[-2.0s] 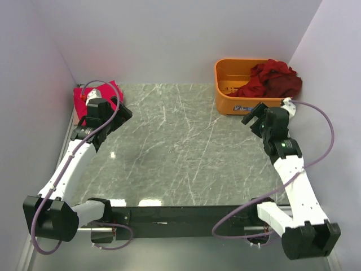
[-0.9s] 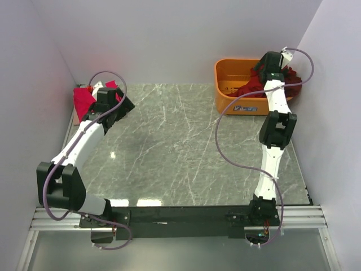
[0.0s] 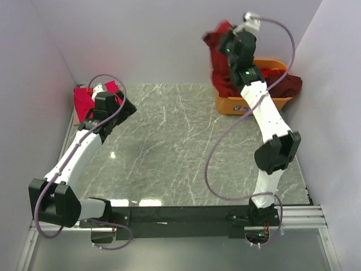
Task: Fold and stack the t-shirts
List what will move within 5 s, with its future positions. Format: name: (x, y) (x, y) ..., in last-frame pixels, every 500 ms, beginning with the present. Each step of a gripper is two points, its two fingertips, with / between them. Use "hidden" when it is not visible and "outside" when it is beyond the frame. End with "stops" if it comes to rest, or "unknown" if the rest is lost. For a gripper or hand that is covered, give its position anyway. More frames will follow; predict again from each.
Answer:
dark red t-shirt: (225, 61) (166, 69) (173, 156) (184, 162) (188, 161) (190, 160) (189, 160) (187, 143) (185, 116) (188, 126) (180, 143)
robot's left gripper: (119, 118)/(134, 107) (114, 119)/(129, 107) (114, 141)/(129, 128) (121, 170)/(135, 157) (128, 185)/(140, 170) (137, 173)/(137, 173) (132, 171)/(132, 171) (120, 130)/(120, 130) (90, 82)/(90, 82) (38, 81)/(38, 81) (95, 70)/(95, 70)
robot's right gripper: (224, 36)/(224, 36) (180, 26)/(180, 26) (221, 122)/(222, 122) (191, 141)/(205, 141) (158, 166)/(167, 160) (167, 164)/(171, 161) (175, 154)/(175, 154) (223, 113)/(223, 113) (273, 66)/(273, 66) (322, 91)/(322, 91) (260, 60)/(260, 60)

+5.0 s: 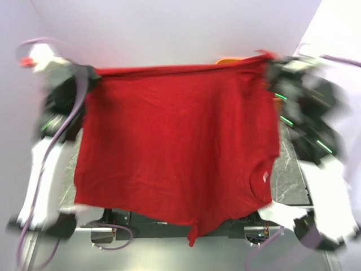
dark red t-shirt: (180, 141) (174, 168) (173, 168) (173, 166) (169, 152) (170, 151) stops
robot's left gripper: (91, 67)/(91, 67) (101, 121)/(115, 108) (116, 126)/(131, 115) (121, 139)/(135, 128) (116, 142)/(128, 130) (103, 148)/(115, 132) (106, 187)/(113, 169) (110, 190)/(113, 181) (112, 184)/(112, 184) (112, 182)/(112, 182) (112, 180)/(112, 180)
robot's right gripper: (267, 58)/(267, 58) (207, 106)/(221, 105) (208, 139)/(222, 141) (199, 131)/(212, 133) (188, 114)/(200, 114) (187, 109)/(200, 109) (190, 124)/(204, 124) (192, 129)/(206, 129) (194, 157)/(208, 153) (200, 216)/(209, 206) (207, 212)/(207, 212)

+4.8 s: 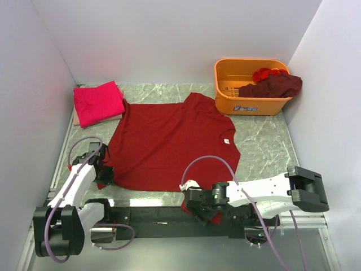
dark red t-shirt: (171, 151) (171, 144) (171, 137) (172, 134) (172, 133) (172, 133) (172, 133) (172, 133) (172, 134) (174, 144) (176, 152)
robot's left gripper: (112, 180)/(112, 180) (110, 177)/(110, 177) (113, 157)/(113, 157) (121, 139)/(122, 137) (115, 136)/(125, 121) (109, 142)/(121, 127) (112, 147)/(124, 133) (111, 148)/(123, 134) (115, 148)/(127, 135) (111, 170)/(123, 154) (104, 172)/(114, 154)
robot's right gripper: (201, 220)/(209, 211) (212, 195)/(212, 195) (218, 156)/(218, 156) (220, 141)/(220, 141) (219, 130)/(229, 130) (205, 145)/(216, 146) (194, 147)/(204, 148) (185, 112)/(195, 115) (209, 155)/(220, 158) (215, 176)/(227, 179) (219, 174)/(231, 179)

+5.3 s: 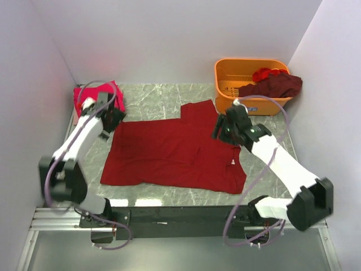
robot's left gripper: (109, 136)/(120, 120) (117, 141)/(130, 128) (112, 147)/(124, 134) (105, 146)/(117, 133) (101, 136)/(109, 125) (104, 133)/(108, 128) (107, 134)/(107, 134) (110, 133)/(110, 133) (108, 130)/(108, 130) (108, 126)/(108, 126) (107, 120)/(107, 120)
robot's right gripper: (212, 136)/(224, 139) (200, 134)/(212, 136) (203, 149)/(214, 151) (203, 145)/(214, 147) (198, 123)/(210, 126) (200, 126)/(212, 127) (191, 101)/(203, 102) (187, 105)/(199, 104) (192, 109)/(198, 109) (199, 109)/(199, 109) (202, 87)/(202, 87)

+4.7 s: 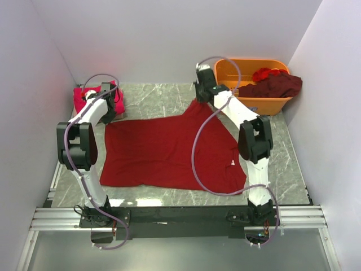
dark red t-shirt: (174, 151) (174, 146) (174, 149) (174, 151) (173, 154) (173, 155) (172, 156) (169, 156) (165, 159) (164, 166) (163, 169)
robot's left gripper: (107, 123)/(107, 123) (106, 120)/(106, 120) (105, 129)/(105, 129) (102, 143)/(105, 140) (96, 148)/(107, 132) (121, 146)/(134, 134) (116, 150)/(129, 138) (113, 149)/(126, 136) (123, 159)/(139, 149) (142, 194)/(162, 188) (151, 174)/(171, 171)
robot's right gripper: (201, 98)/(201, 98) (202, 91)/(202, 91) (207, 114)/(207, 114) (207, 140)/(208, 140) (198, 154)/(211, 154) (200, 142)/(212, 142) (235, 157)/(248, 159) (219, 148)/(231, 152) (203, 150)/(215, 153) (176, 113)/(186, 113) (171, 136)/(182, 135)

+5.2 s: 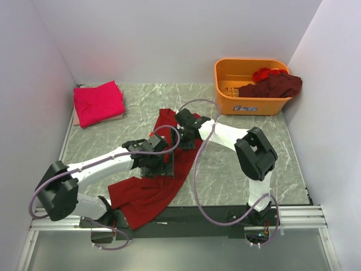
dark red t-shirt: (162, 169) (164, 164) (187, 137) (187, 138) (187, 139) (187, 139) (180, 143) (180, 144) (180, 146) (180, 139) (179, 130)
robot's left gripper: (154, 177)/(173, 176) (165, 170)/(183, 171) (186, 142)/(203, 140) (165, 162)/(183, 160) (172, 189)/(182, 188) (178, 194)/(178, 194) (164, 200)/(164, 200) (162, 201)/(162, 201) (160, 202)/(160, 202) (166, 180)/(166, 180) (169, 135)/(169, 135)
robot's right gripper: (172, 151)/(183, 150) (175, 141)/(186, 142) (180, 108)/(189, 109) (190, 104)/(201, 105) (215, 153)/(227, 156) (220, 167)/(231, 171) (210, 193)/(220, 194) (206, 196)/(211, 197) (209, 198)/(209, 198) (203, 181)/(203, 181) (200, 143)/(200, 143)

